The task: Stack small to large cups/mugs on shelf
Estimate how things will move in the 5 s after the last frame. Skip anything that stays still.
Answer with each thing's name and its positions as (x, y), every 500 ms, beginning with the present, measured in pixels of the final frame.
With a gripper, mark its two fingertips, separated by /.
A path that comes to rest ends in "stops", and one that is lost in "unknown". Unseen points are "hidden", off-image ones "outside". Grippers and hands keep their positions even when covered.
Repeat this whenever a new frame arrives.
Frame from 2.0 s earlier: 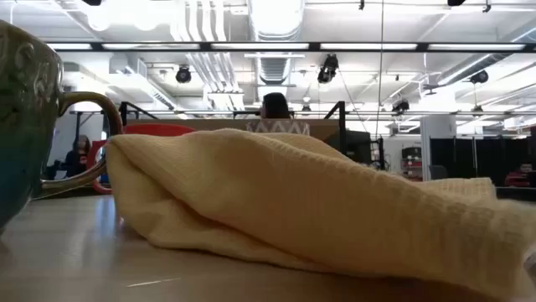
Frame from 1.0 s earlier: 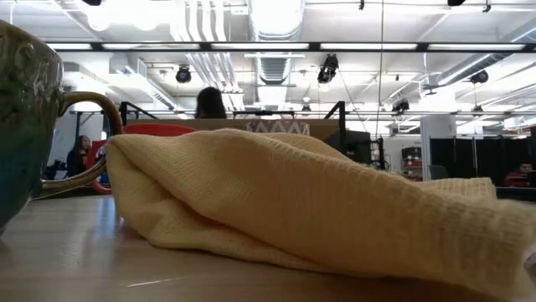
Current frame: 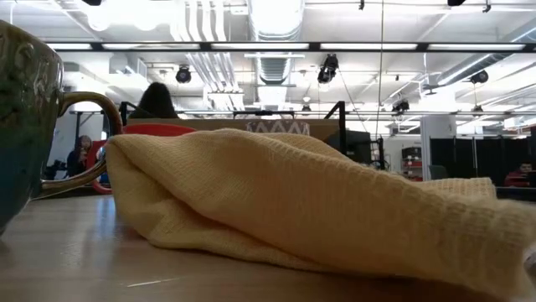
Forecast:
robot's left gripper: outside outside outside outside outside outside outside (27, 4)/(27, 4) (20, 24)/(11, 11) (46, 32)/(37, 12) outside

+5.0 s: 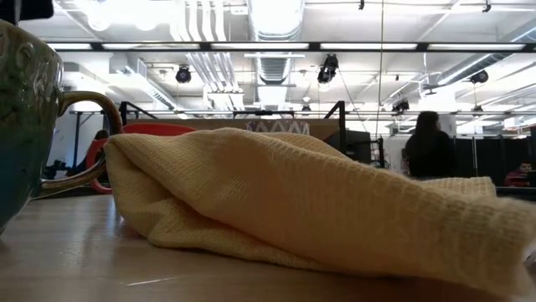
green and blue glazed mug: (25, 131) (25, 131) (16, 125) (15, 124) (14, 125) (12, 125) (21, 111) (52, 64) (98, 12) (150, 25) (173, 54)
robot's left gripper: outside outside outside outside outside outside outside (34, 49)/(33, 47) outside (138, 18)/(139, 17) (170, 52)/(170, 51)
robot's right gripper: outside outside outside outside outside outside outside outside outside/(354, 6) outside/(349, 2) outside

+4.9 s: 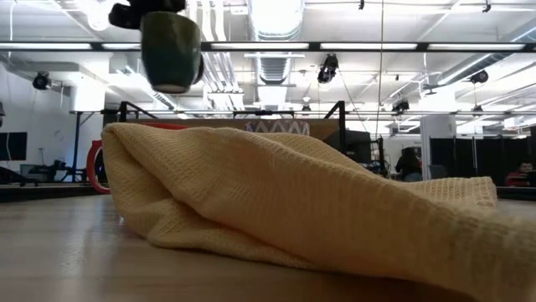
green and blue glazed mug: (172, 52) (176, 64) (181, 76) (186, 88) stops
robot's left gripper: (162, 50)/(162, 50) (174, 74)/(174, 73) (174, 73)/(175, 73) (176, 83)/(176, 83) (176, 85)/(178, 84) (171, 85)/(174, 84) (165, 40)/(168, 37) (151, 65)/(155, 61) (143, 107)/(152, 100) (156, 118)/(166, 111) (227, 91)/(239, 80)

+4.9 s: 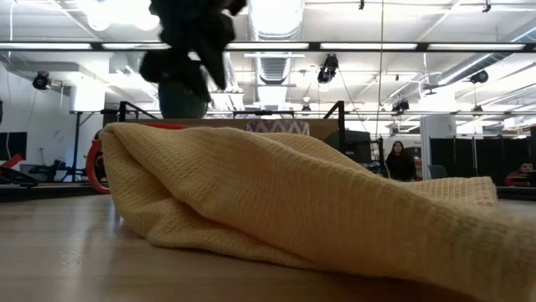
white and gray patterned mug: (278, 160) (278, 160) (280, 160) (278, 160) (277, 160) (268, 126) (258, 92) (247, 80) (237, 81) (237, 87) (238, 91)
robot's left gripper: (210, 96)/(222, 86) (241, 111)/(254, 104) (251, 127)/(264, 121) (253, 142)/(264, 138) (259, 138)/(259, 137) (255, 72)/(255, 72) (240, 61)/(240, 61) (226, 69)/(226, 69) (220, 67)/(220, 67) (220, 73)/(220, 73) (222, 76)/(222, 76)

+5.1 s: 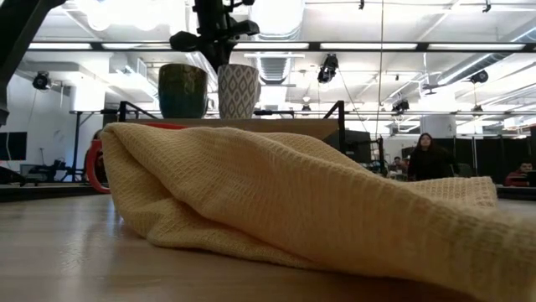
robot's left gripper: (222, 77)/(222, 77) (227, 79)/(227, 79) (227, 79)/(228, 79) (226, 79)/(228, 78) (226, 75)/(228, 74) (217, 38)/(219, 37) (149, 37)/(152, 36) (101, 78)/(106, 76) (79, 123)/(84, 122) (102, 160)/(106, 159) (155, 155)/(159, 154)

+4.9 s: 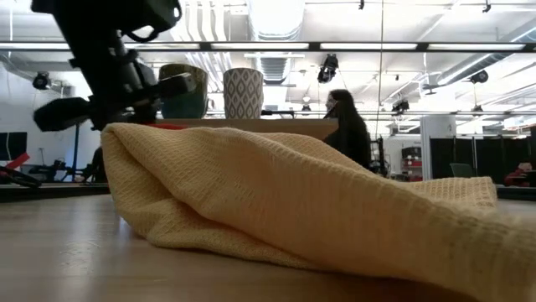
red mug: (155, 165) (157, 165) (157, 165) (157, 165) (157, 165) (157, 165) (160, 165) (162, 165) (199, 165) (259, 164) (271, 164)
robot's left gripper: (149, 157)/(153, 156) (163, 149)/(166, 148) (159, 121)/(163, 120) (133, 96)/(152, 84) (115, 115)/(139, 108) (122, 139)/(147, 134) (150, 147)/(161, 144) (130, 132)/(145, 129) (146, 154)/(163, 149) (214, 160)/(228, 153) (147, 110)/(159, 104)
robot's right gripper: outside outside outside outside outside outside outside outside outside outside (402, 25)/(412, 34)

